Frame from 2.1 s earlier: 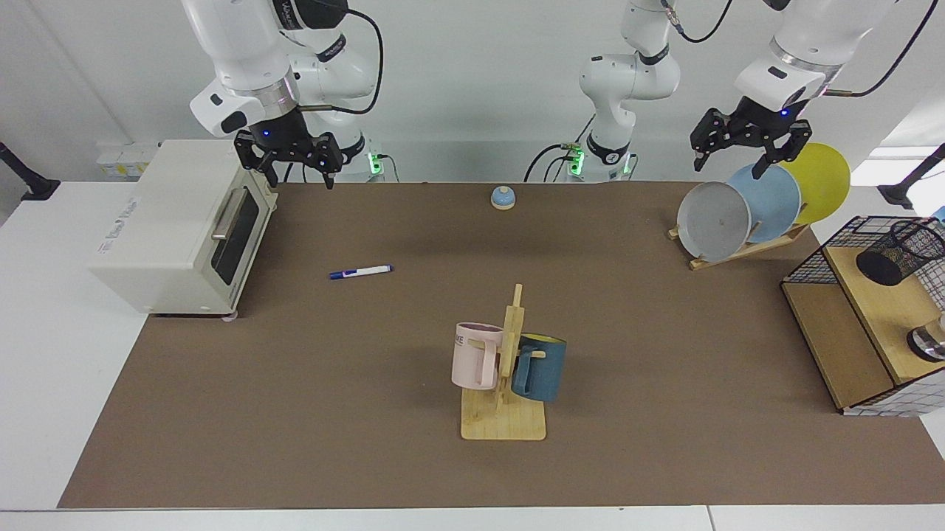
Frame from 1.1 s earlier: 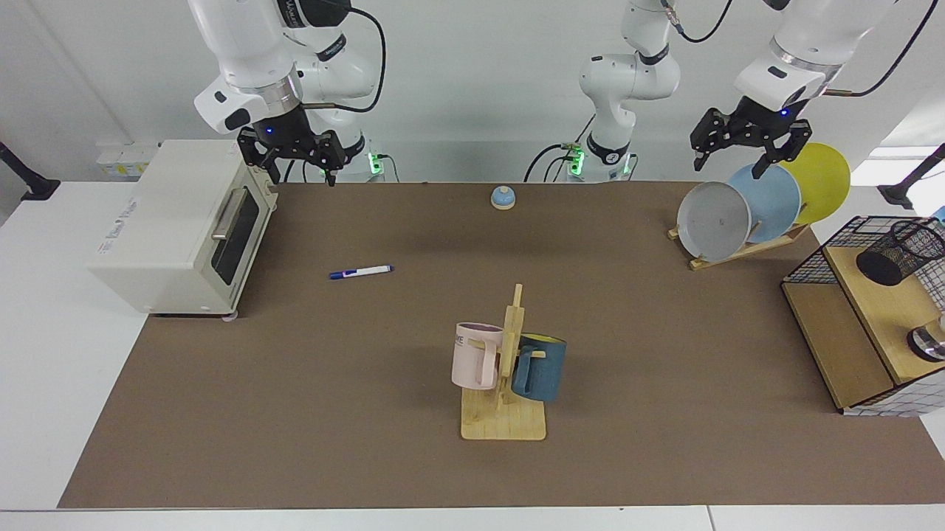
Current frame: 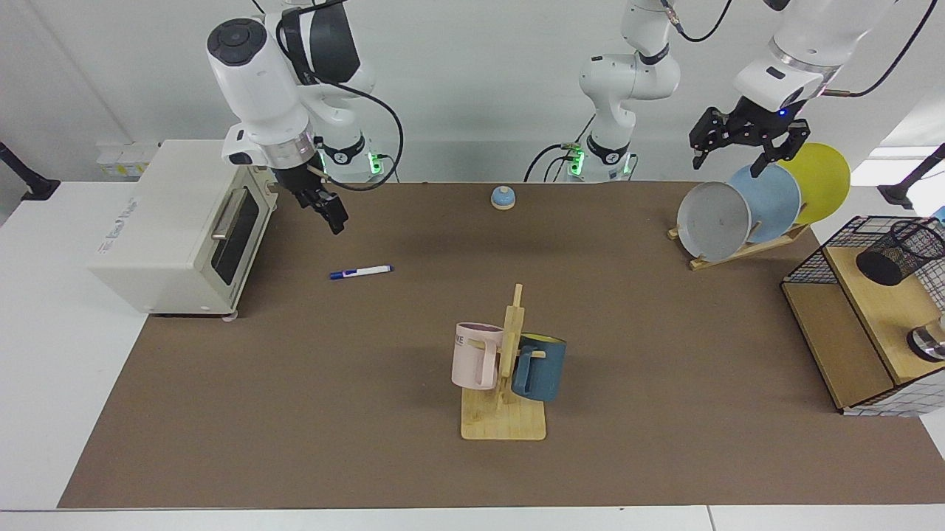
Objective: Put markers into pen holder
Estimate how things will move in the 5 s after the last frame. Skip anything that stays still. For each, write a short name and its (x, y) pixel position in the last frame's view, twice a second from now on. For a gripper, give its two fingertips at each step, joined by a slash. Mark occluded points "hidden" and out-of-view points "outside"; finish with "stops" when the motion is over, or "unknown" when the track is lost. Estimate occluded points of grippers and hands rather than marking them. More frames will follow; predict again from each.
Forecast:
white marker with blue cap: (360, 271) (360, 271) (360, 271) (360, 271) (360, 271) (360, 271) (360, 273) (361, 275) (362, 258) (389, 224) (457, 178)
robot's left gripper: (696, 166)/(750, 174) (695, 162)/(748, 170) (692, 164)/(744, 172) (691, 163)/(743, 172) (691, 164)/(743, 172) (691, 164)/(742, 172) (689, 165)/(740, 173) (689, 164)/(741, 172) (681, 163)/(732, 172) (676, 162)/(727, 174) (639, 153)/(684, 176)
robot's right gripper: (320, 217)/(342, 246) (340, 245)/(348, 278) (345, 258)/(348, 289) (348, 263)/(351, 292) (354, 261)/(358, 289) (355, 262)/(358, 289) (356, 276)/(357, 283) (357, 277)/(357, 283) (355, 261)/(356, 267) (379, 208)/(381, 213) (451, 183)/(453, 188)

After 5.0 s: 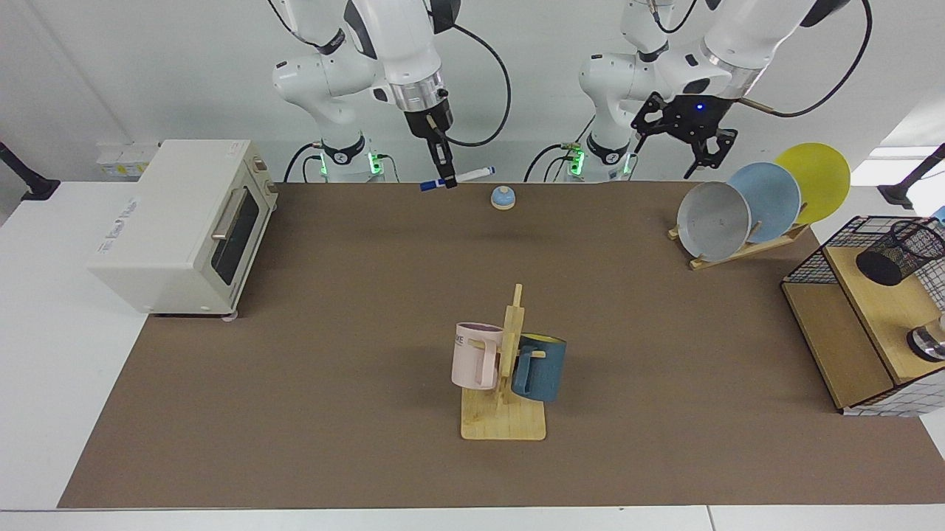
white marker with blue cap: (456, 178) (492, 177) (500, 182) (511, 183) (510, 183) (508, 183) (506, 183) (505, 183) (505, 183) (508, 185) (515, 187)
robot's left gripper: (640, 153)/(685, 176) (609, 145)/(637, 181) (541, 142)/(554, 178) (518, 154)/(529, 188) (513, 161)/(522, 192) (516, 170)/(524, 195) (516, 176)/(521, 192) (516, 180)/(518, 187) (517, 181)/(519, 188) (520, 183)/(522, 190) (538, 189)/(541, 196)
robot's right gripper: (450, 183)/(452, 188) (487, 182)/(489, 187) (498, 184)/(500, 190) (505, 187)/(507, 193) (503, 186)/(505, 192) (500, 185)/(503, 190) (500, 185)/(502, 190) (499, 186)/(501, 192) (499, 185)/(502, 193) (494, 171)/(505, 198) (488, 167)/(504, 193)

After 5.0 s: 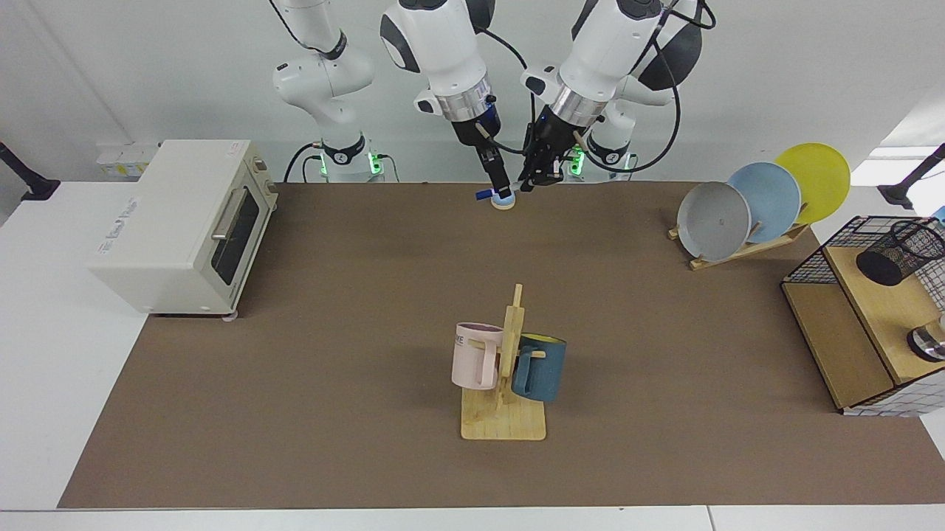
white marker with blue cap: (511, 186) (552, 196) (571, 196) (596, 195) (633, 192) (692, 183) (777, 174) (836, 170) (909, 165) hidden hidden
robot's left gripper: (536, 189)/(539, 195) (569, 190)/(574, 196) (608, 184)/(615, 190) (636, 177)/(644, 182) (659, 173)/(667, 179) (694, 166)/(703, 171) (798, 151)/(807, 157) (895, 146)/(904, 152) outside outside outside
robot's right gripper: (489, 167)/(505, 194) (437, 174)/(464, 196) (364, 187)/(405, 199) (309, 208)/(358, 209) (288, 213)/(340, 214) (282, 218)/(336, 218) (278, 216)/(332, 216) (279, 213)/(332, 214) (280, 206)/(332, 208) stops

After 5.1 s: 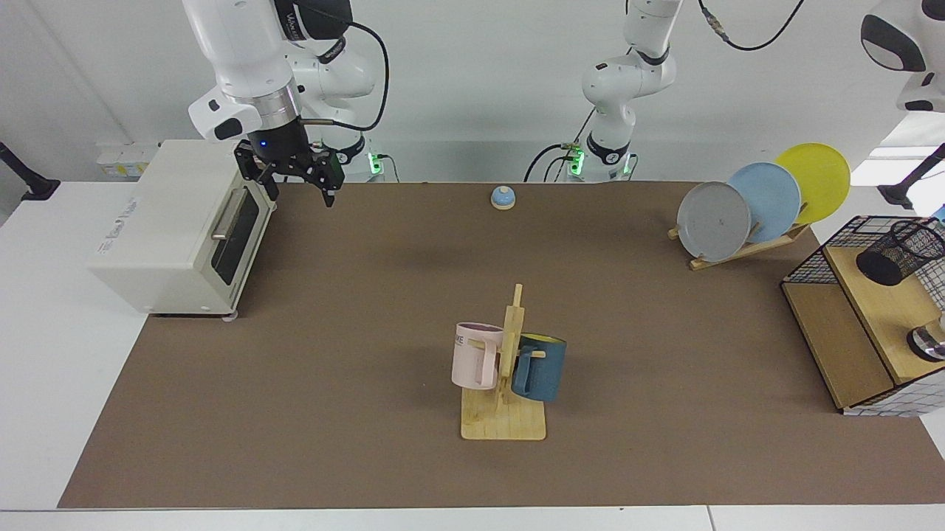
white marker with blue cap: hidden (943, 226) (940, 229) (931, 230) (920, 239) (912, 245) stops
robot's left gripper: outside outside outside outside (942, 234)/outside (933, 237)/(937, 245) (930, 236)/(935, 246) (925, 228)/(938, 254) (933, 218)/outside outside (897, 194)/outside

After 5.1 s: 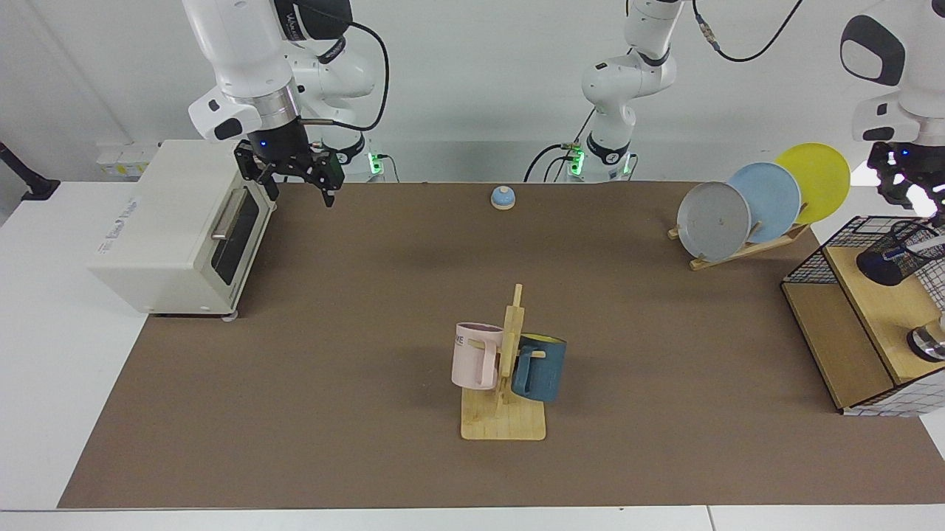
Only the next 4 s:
robot's left gripper: (882, 193)/(933, 223) (756, 194)/(813, 214) (681, 186)/(734, 201) (691, 176)/(745, 189) (705, 171)/(758, 182) (707, 173)/(763, 184) (718, 176)/(774, 185) (723, 175)/(779, 184) unknown

